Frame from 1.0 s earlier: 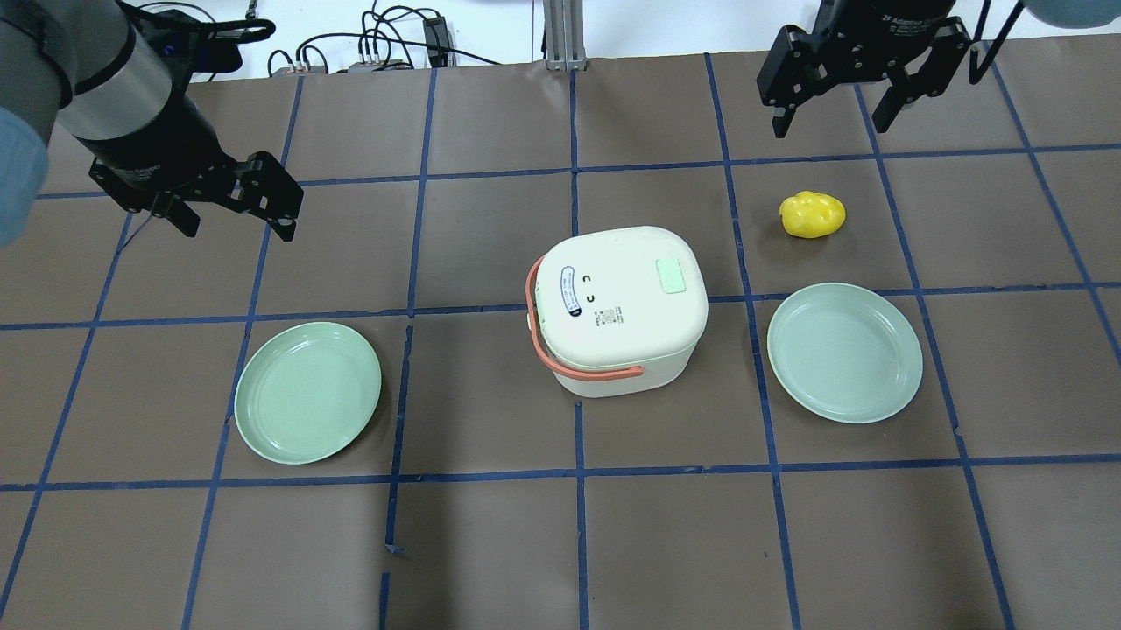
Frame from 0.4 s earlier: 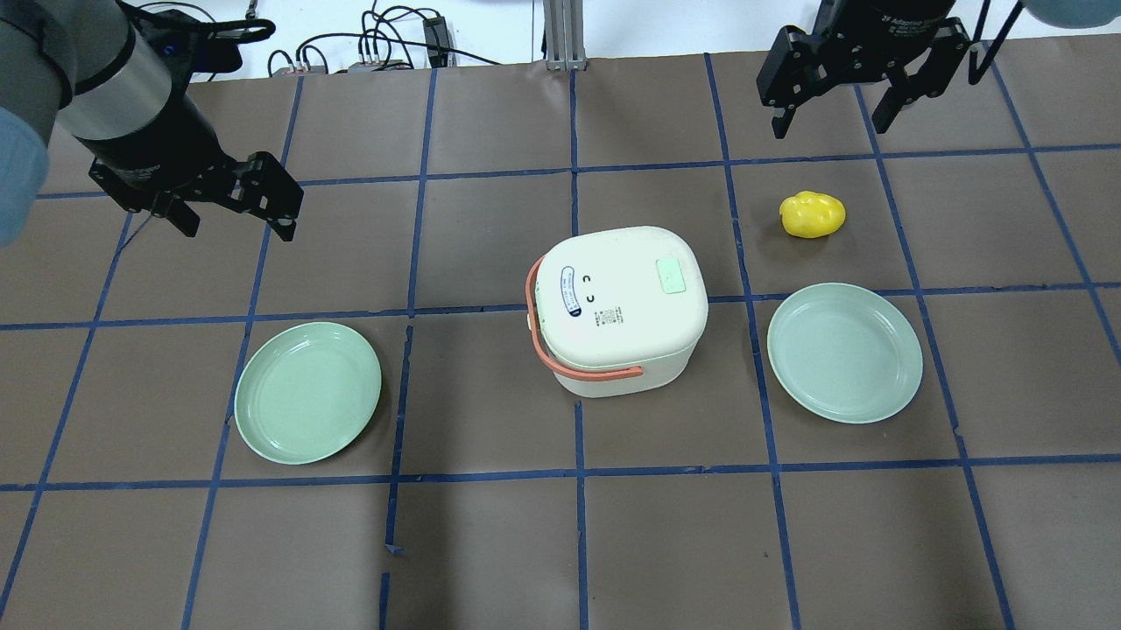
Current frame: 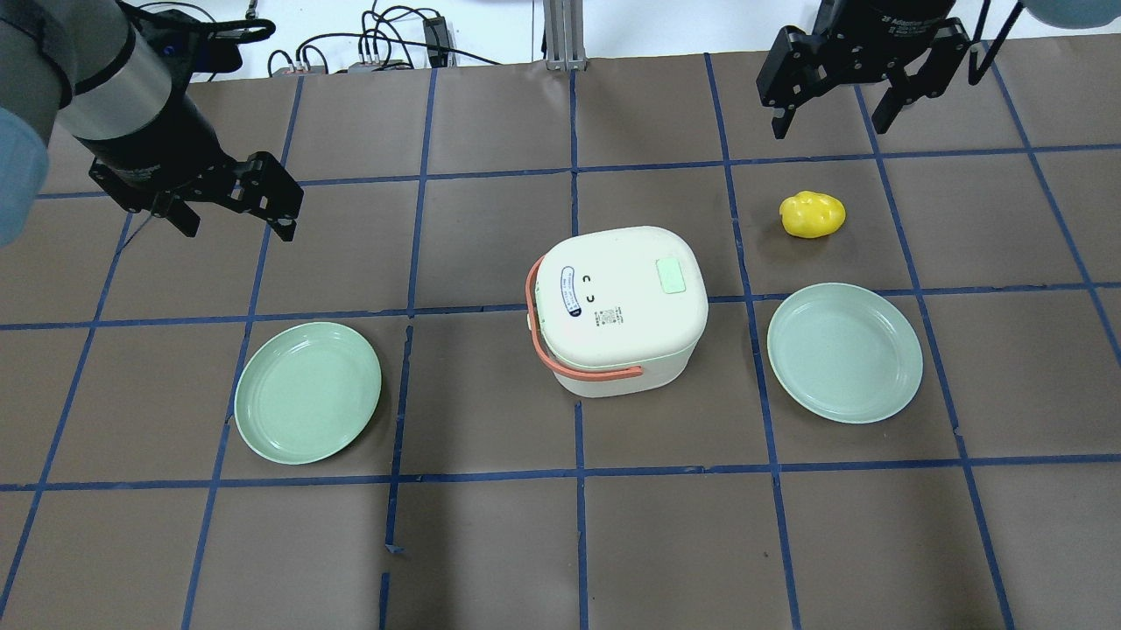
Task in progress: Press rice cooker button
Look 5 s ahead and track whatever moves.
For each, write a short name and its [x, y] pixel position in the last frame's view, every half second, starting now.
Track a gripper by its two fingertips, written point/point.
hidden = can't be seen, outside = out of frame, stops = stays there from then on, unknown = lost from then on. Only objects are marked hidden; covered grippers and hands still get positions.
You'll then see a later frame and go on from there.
robot's right gripper: [781, 131]/[874, 126] [782, 140]/[873, 136] [801, 166]/[814, 166] [733, 179]/[733, 179] [695, 222]/[695, 222] [684, 237]/[684, 237] [682, 247]/[682, 247] [671, 254]/[671, 254] [670, 256]/[670, 256] [671, 260]/[671, 260] [673, 267]/[673, 267]

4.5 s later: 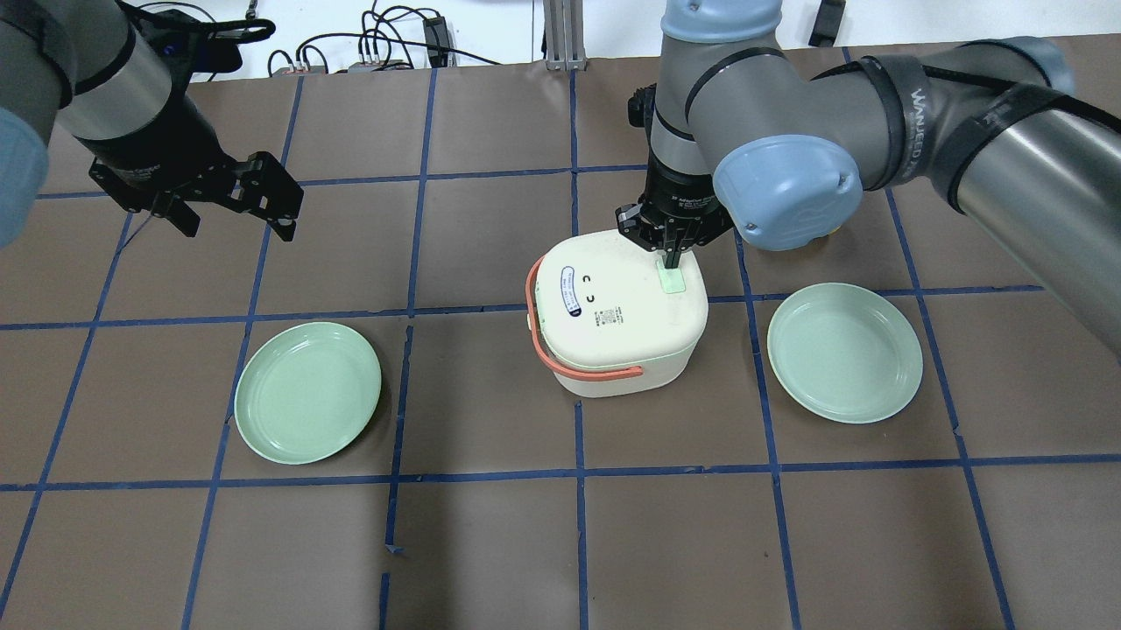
white rice cooker lid: [620, 294] [620, 294] [620, 294] [587, 279] [552, 263] stops
robot's right gripper: [671, 260]/[671, 260] [673, 267]/[673, 267] [673, 262]/[673, 262] [680, 212]/[709, 211] [757, 148]/[845, 149] [794, 162]/[887, 161] [781, 154]/[874, 155] stops

